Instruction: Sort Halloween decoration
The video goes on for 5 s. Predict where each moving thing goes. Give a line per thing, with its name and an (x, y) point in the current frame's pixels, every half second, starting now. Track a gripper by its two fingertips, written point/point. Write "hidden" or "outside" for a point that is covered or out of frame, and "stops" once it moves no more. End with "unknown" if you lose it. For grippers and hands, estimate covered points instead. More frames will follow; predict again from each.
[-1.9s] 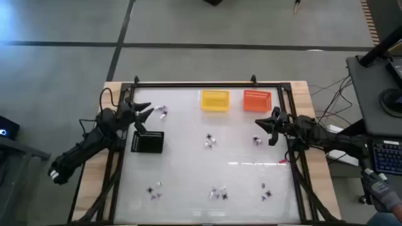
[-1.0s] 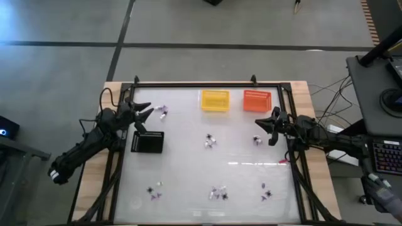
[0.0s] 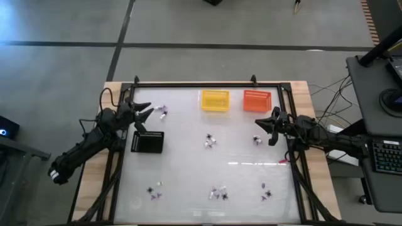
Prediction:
robot's left gripper: (151, 104)/(154, 108) (151, 104)/(154, 108) (151, 104)/(154, 108) (151, 104)/(154, 108) (151, 104)/(154, 108) (151, 104)/(154, 108) (151, 103)/(153, 108) (151, 103)/(153, 107) (148, 98)/(150, 102) (148, 98)/(149, 100) (148, 97)/(148, 99)

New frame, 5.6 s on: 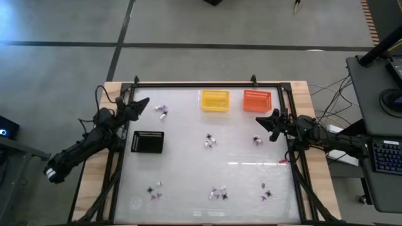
robot's left gripper: (150, 98)/(150, 99) (152, 100)/(151, 100) (152, 100)/(152, 100) (154, 103)/(154, 104) (155, 105)/(155, 106) (157, 110)/(156, 112) (143, 111)/(144, 115) (141, 112)/(142, 116) (140, 113)/(142, 117) stops
robot's right gripper: (254, 121)/(254, 120) (254, 119)/(254, 119) (252, 122)/(252, 122) (250, 127)/(251, 127) (252, 129)/(255, 126) (257, 131)/(260, 128) (249, 131)/(252, 128) (234, 131)/(238, 128) (217, 140)/(220, 136) (214, 142)/(217, 138) (214, 143)/(216, 139)

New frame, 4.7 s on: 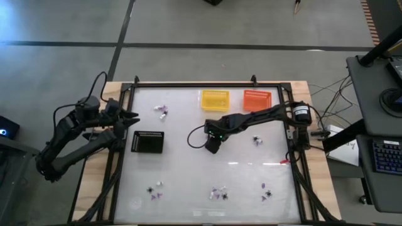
robot's left gripper: (139, 115)/(140, 119) (139, 115)/(140, 119) (139, 115)/(140, 119) (139, 116)/(140, 120) (138, 116)/(140, 120) (138, 116)/(140, 120) (138, 116)/(140, 119) (138, 116)/(140, 119) (137, 113)/(139, 116) (144, 115)/(147, 118) (148, 106)/(152, 109)
robot's right gripper: (213, 142)/(215, 138) (215, 141)/(216, 140) (220, 135)/(220, 135) (232, 120)/(232, 120) (243, 112)/(243, 111) (254, 101)/(254, 101) (260, 98)/(261, 98) (259, 97)/(262, 96) (256, 96)/(261, 95) (252, 95)/(257, 94) (253, 95)/(257, 94)

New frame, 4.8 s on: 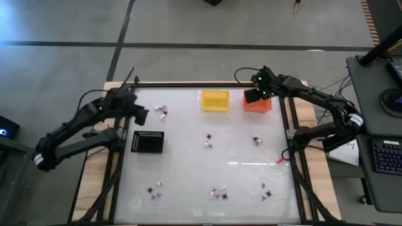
robot's left gripper: (145, 108)/(149, 110) (154, 103)/(158, 106) (159, 105)/(164, 107) (163, 102)/(168, 104) (162, 106)/(166, 108) (163, 106)/(167, 108) (164, 107)/(166, 108) (165, 108)/(165, 108) (165, 105)/(165, 105) (155, 116)/(155, 116) (152, 131)/(152, 131)

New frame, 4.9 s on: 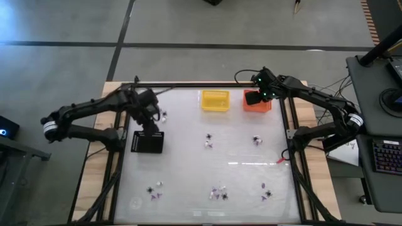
robot's left gripper: (153, 129)/(153, 129) (151, 138)/(151, 138) (152, 142)/(152, 142) (151, 141)/(153, 143) (151, 141)/(153, 143) (154, 139)/(155, 142) stops
robot's right gripper: (253, 99)/(257, 98) (254, 102)/(257, 101) (251, 107)/(254, 105) (245, 116)/(248, 115) (241, 129)/(244, 127) (251, 132)/(254, 131) (253, 134)/(257, 134) (252, 138)/(256, 137) (254, 139)/(256, 139) (252, 136)/(252, 136) (248, 134)/(248, 134)

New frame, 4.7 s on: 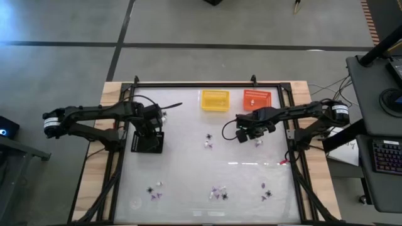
black spider decoration: (255, 138) hidden hidden hidden hidden hidden hidden (215, 100) stops
robot's left gripper: (155, 138)/(156, 141) (155, 138)/(156, 141) (160, 135)/(161, 138) (162, 133)/(163, 136) (161, 131)/(162, 134) (160, 132)/(161, 135) (160, 132)/(160, 135) (160, 131)/(161, 135) (158, 136)/(158, 139) stops
robot's right gripper: (252, 136)/(252, 136) (240, 128)/(240, 128) (224, 111)/(224, 111) (216, 102)/(216, 102) (218, 102)/(219, 102) (225, 109)/(229, 107) (232, 120)/(236, 117) (218, 136)/(221, 134) (214, 139)/(218, 136) (209, 143)/(212, 141) (210, 148)/(213, 145)

